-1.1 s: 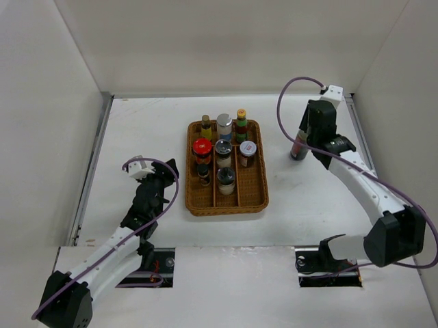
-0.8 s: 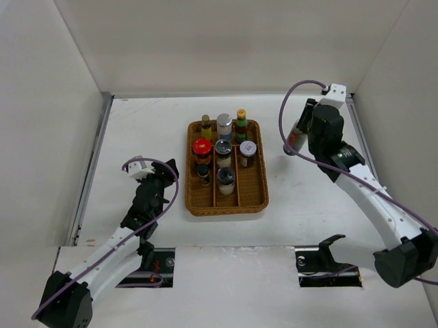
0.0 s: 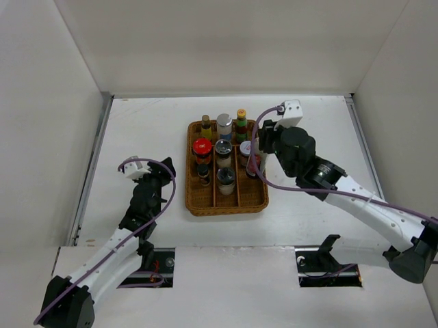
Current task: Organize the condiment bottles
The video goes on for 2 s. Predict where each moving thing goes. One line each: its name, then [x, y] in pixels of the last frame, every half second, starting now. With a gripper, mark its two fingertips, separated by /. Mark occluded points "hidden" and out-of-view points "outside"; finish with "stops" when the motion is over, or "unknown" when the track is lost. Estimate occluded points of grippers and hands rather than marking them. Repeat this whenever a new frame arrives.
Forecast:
robot's left gripper: [157, 163]/[168, 158] [156, 165]/[170, 157] [152, 167]/[172, 156] [151, 171]/[171, 158] [154, 167]/[174, 153]
robot's right gripper: [259, 129]/[269, 127] [250, 144]/[261, 141] [246, 148]/[267, 143] [263, 142]/[287, 140] [283, 145]/[304, 152]

